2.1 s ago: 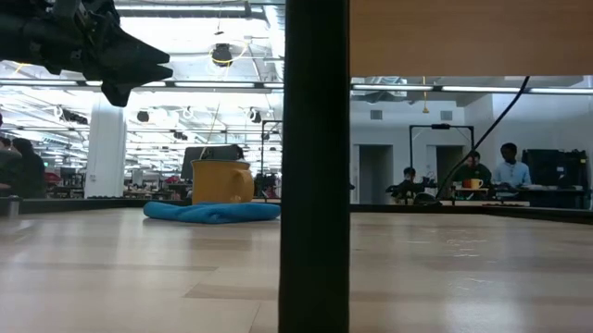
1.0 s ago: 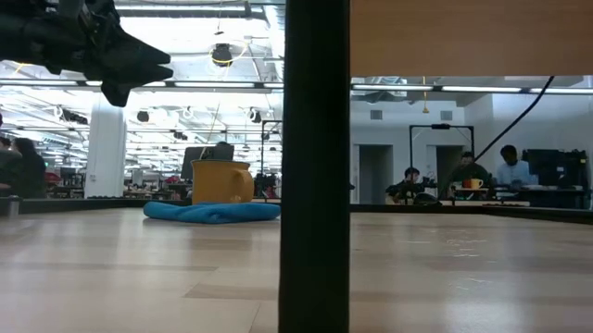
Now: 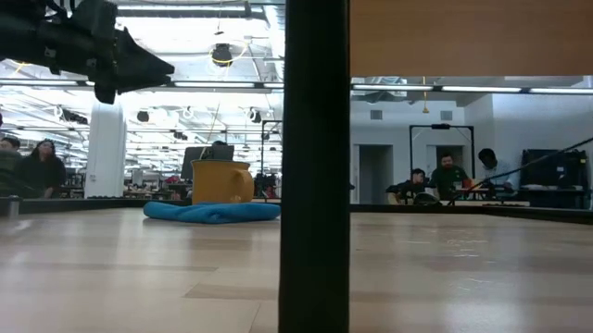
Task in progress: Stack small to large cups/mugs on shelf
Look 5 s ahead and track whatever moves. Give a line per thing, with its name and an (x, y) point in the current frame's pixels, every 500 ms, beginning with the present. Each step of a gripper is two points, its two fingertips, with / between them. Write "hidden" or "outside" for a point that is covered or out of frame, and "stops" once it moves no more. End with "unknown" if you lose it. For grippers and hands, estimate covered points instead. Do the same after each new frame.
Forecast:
robot's left gripper: (170, 77)/(172, 70) (168, 75)/(172, 67) (191, 65)/(193, 56) (205, 95)/(210, 90) (213, 124)/(219, 119) (208, 145)/(216, 143) (209, 144)/(216, 141) (207, 145)/(216, 142) (206, 145)/(218, 141) (202, 162)/(213, 159) (206, 165)/(214, 164)
robot's right gripper: (406, 3)/(408, 12) (425, 35)/(427, 44) (429, 42)/(431, 51) stops

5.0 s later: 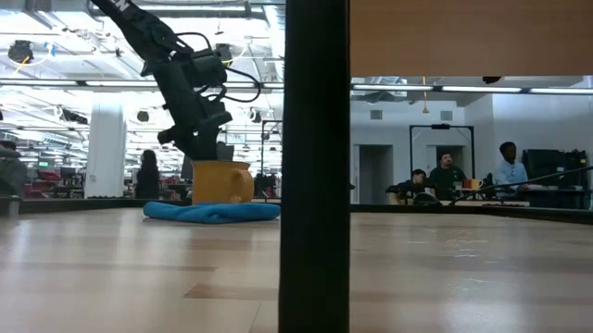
yellow mug: (221, 183) (221, 183) (221, 183) (221, 183) (221, 183) (221, 183) (221, 183) (221, 183) (221, 182) (222, 181) (227, 171)
robot's left gripper: (206, 165)/(214, 164) (205, 166)/(211, 166) (203, 167)/(208, 167) (206, 166)/(207, 166) (206, 167)/(207, 167) (204, 167)/(209, 166) (201, 175)/(206, 174) (210, 179)/(215, 178) (211, 180)/(212, 180) (214, 180)/(214, 179) (218, 175)/(218, 175)

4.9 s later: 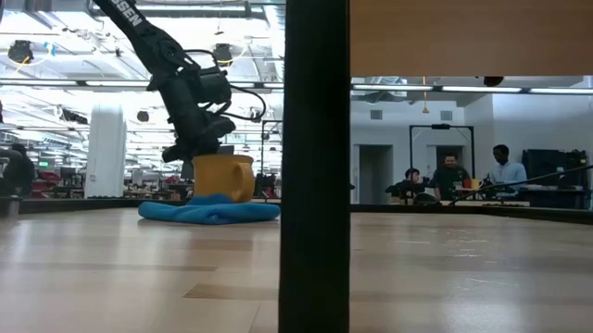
yellow mug: (223, 179) (242, 136) hidden hidden hidden hidden hidden hidden hidden hidden hidden
robot's left gripper: (215, 179)/(215, 179) (235, 137)/(236, 136) (257, 84)/(257, 84) (274, 31)/(274, 31) outside outside outside outside outside outside outside
robot's right gripper: (428, 51)/(431, 58) (428, 51)/(431, 58) (428, 54)/(431, 61) (427, 60)/(430, 68) (427, 74)/(430, 81) (428, 76)/(431, 84) (428, 80)/(431, 88) (429, 83)/(432, 90) stops

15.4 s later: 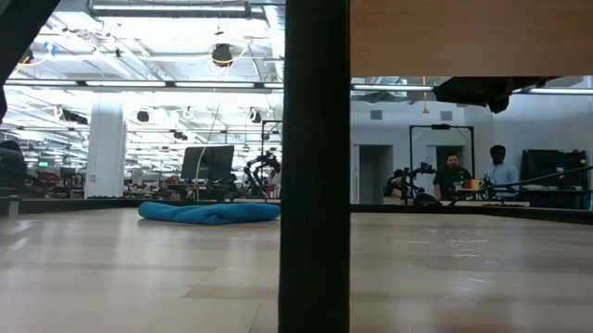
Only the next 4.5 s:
robot's left gripper: outside outside outside outside outside outside outside (181, 20)/(180, 5) (179, 69)/(182, 58) (172, 88)/(176, 78)
robot's right gripper: (430, 91)/(433, 97) (430, 91)/(433, 97) (430, 91)/(433, 97) (430, 91)/(433, 97) (430, 90)/(433, 96) (429, 84)/(432, 90) (428, 77)/(431, 82) (428, 65)/(429, 73) (433, 70)/(434, 78) (447, 70)/(446, 79)

